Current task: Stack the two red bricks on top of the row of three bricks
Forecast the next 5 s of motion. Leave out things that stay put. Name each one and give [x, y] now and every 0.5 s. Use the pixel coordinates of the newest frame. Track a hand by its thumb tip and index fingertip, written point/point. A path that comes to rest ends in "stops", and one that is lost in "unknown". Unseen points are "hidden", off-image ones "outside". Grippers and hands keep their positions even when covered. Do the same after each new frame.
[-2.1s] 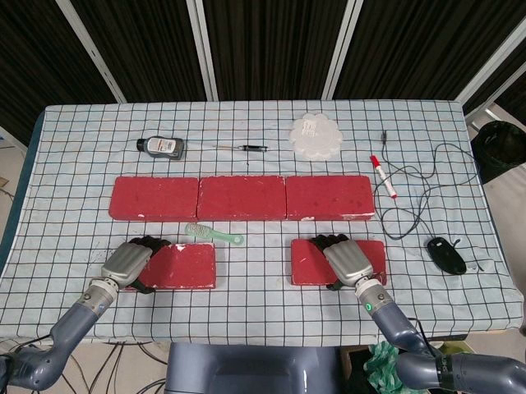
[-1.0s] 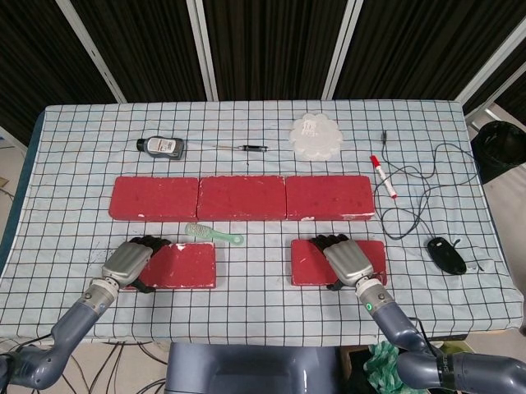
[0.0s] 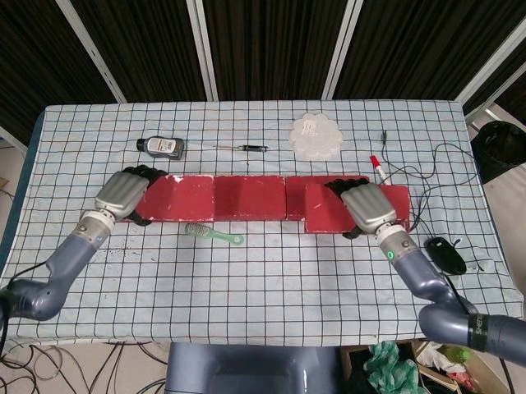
red brick with white chips: [165, 198] [186, 184] [184, 185] [185, 187] [189, 191] [193, 193] [194, 189] stops
red brick: [358, 209] [334, 188] [307, 192] [297, 191] [293, 190] [293, 190] stops
left robot hand: [150, 222]/[168, 175] [173, 207]/[187, 161] [172, 208]/[185, 163] [171, 209]/[186, 165] [175, 212]/[191, 169] [178, 212]/[195, 170] [179, 209]/[195, 166] [181, 210]/[197, 167] [182, 210]/[196, 167] stops
right robot hand: [343, 235]/[325, 185] [321, 211]/[304, 164] [294, 213]/[279, 169] [285, 212]/[267, 168] [280, 211]/[263, 167] [280, 210]/[264, 166] [282, 210]/[266, 166] stops

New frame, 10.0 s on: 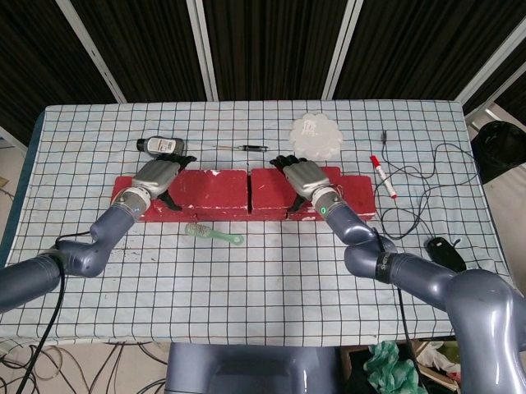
left robot hand: [182, 209]/[196, 159] [136, 215]/[151, 168] [111, 227]/[127, 184] [123, 239]/[140, 192] [132, 242]/[149, 194] [136, 242]/[154, 194] [138, 242]/[156, 194] [141, 243]/[158, 194] [139, 241]/[155, 192] [117, 235]/[131, 182] [90, 233]/[96, 173]
right robot hand: [288, 211]/[270, 162] [302, 208]/[288, 155] [315, 207]/[302, 154] [322, 206]/[310, 152] [327, 206]/[316, 152] [329, 205]/[320, 152] [331, 205]/[322, 152] [333, 205]/[323, 152] [335, 205]/[325, 151] [344, 208]/[337, 151] [376, 222]/[375, 159]

